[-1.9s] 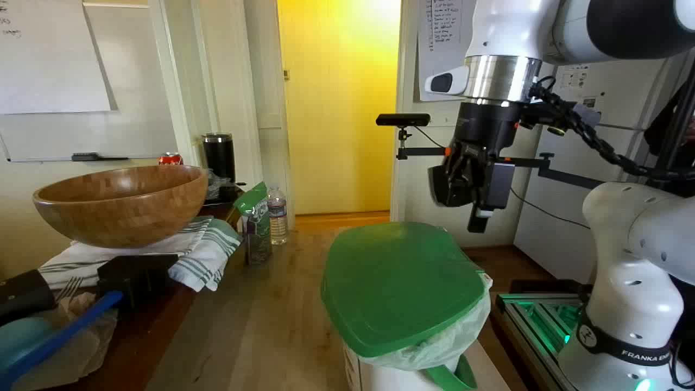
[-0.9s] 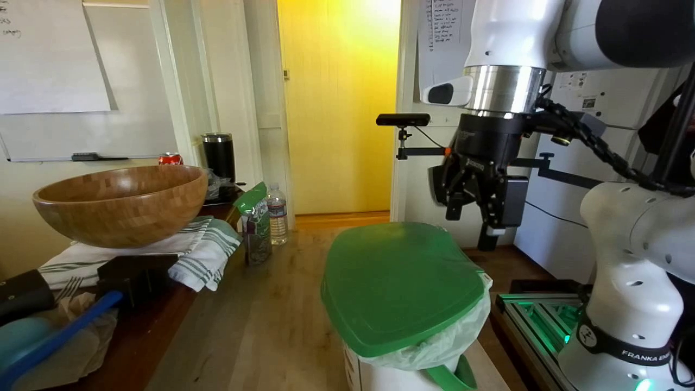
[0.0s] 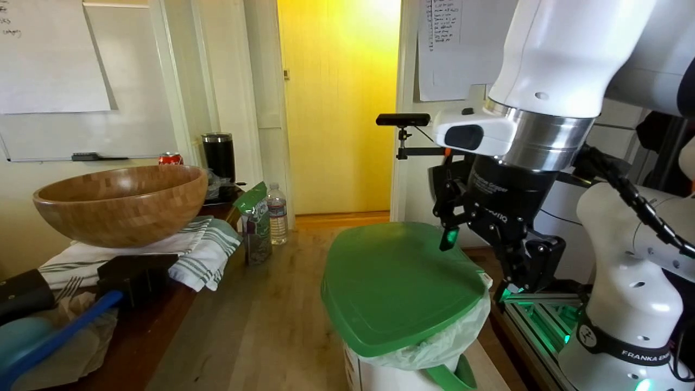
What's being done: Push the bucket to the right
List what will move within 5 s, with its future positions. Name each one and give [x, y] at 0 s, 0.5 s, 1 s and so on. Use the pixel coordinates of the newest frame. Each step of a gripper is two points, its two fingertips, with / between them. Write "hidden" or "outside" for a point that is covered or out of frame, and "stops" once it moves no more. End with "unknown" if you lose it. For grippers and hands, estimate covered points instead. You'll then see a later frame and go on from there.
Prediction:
white bucket with green lid: [404, 318] [404, 318] [399, 312] [395, 305] [394, 301] [393, 298] [393, 298] [390, 296] [378, 284] [366, 272] [363, 268]
gripper: [445, 249]/[495, 295] [432, 243]/[479, 290] [427, 239]/[472, 285] [425, 230]/[465, 272] [424, 204]/[455, 240] [430, 213]/[467, 249] [424, 230]/[465, 270] [416, 239]/[457, 280] [406, 215]/[445, 247] [396, 205]/[431, 232] [398, 187]/[428, 213]

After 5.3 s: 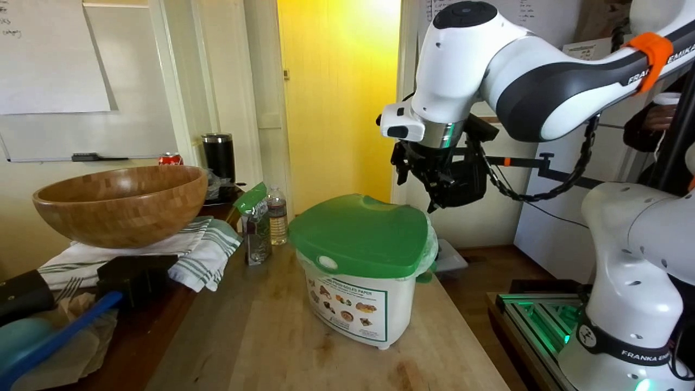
white bucket with green lid: [362, 266] [362, 266] [362, 266] [362, 266] [362, 266] [362, 266] [362, 266] [360, 264] [357, 260] [353, 257] [350, 258]
gripper: [401, 183]/[429, 209] [407, 188]/[443, 217] [412, 213]/[446, 246] [427, 226]/[454, 262] [436, 220]/[445, 252] [441, 229]/[447, 261] [435, 248]/[442, 277] [431, 262]/[433, 274] [430, 263]/[431, 265] stops

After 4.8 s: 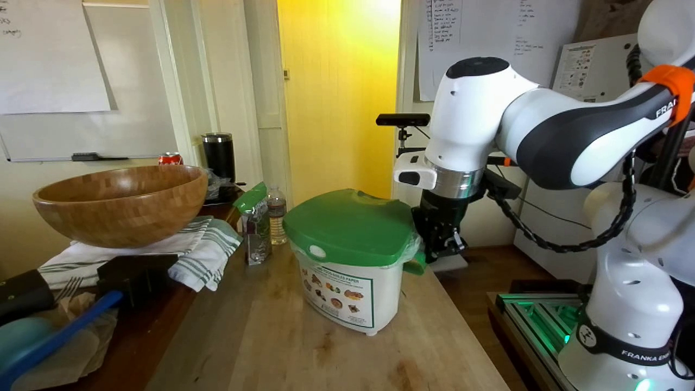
white bucket with green lid: [351, 257] [350, 258] [347, 258] [344, 258] [339, 256] [338, 256] stops
gripper: [428, 259]/[429, 260] [442, 272]/[444, 273] [439, 264]/[458, 274] [413, 241]/[446, 272] [401, 240]/[425, 276] [400, 245]/[413, 281] [391, 248]/[396, 273] [392, 244]/[400, 281] [396, 247]/[406, 285] [421, 245]/[432, 283] [409, 235]/[417, 270]

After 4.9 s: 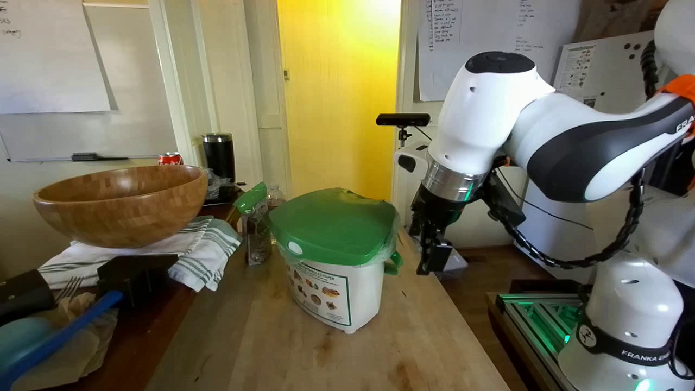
white bucket with green lid: [332, 255] [332, 255] [329, 254] [324, 253] [326, 264] [348, 273] [368, 273] [369, 270] [353, 270] [341, 276] [340, 276]
gripper: [412, 236]/[421, 272] [402, 244]/[406, 269] [390, 262]/[391, 268] [389, 262]/[392, 267] [396, 269]/[401, 273] [435, 264]/[441, 267] [459, 250]/[465, 251] [449, 237]/[454, 237] [433, 235]/[438, 234] [421, 235]/[426, 233] [419, 233]/[424, 231]

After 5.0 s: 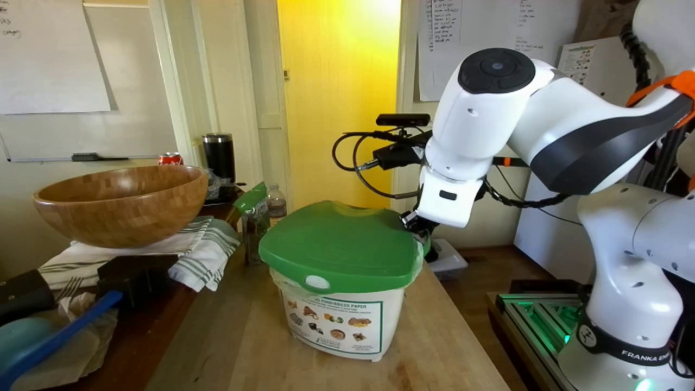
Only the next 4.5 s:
white bucket with green lid: [340, 276] [342, 279] [354, 284] [360, 283] [357, 285] [351, 288] stops
gripper: [419, 233]/[424, 231] [416, 230]/[420, 227] [415, 222]/[419, 219] [416, 218]/[419, 216] [409, 219]/[428, 208] [402, 214]/[435, 198] [407, 199]/[442, 187] [405, 184]/[449, 188] [400, 172]/[447, 190] [400, 163]/[446, 190]

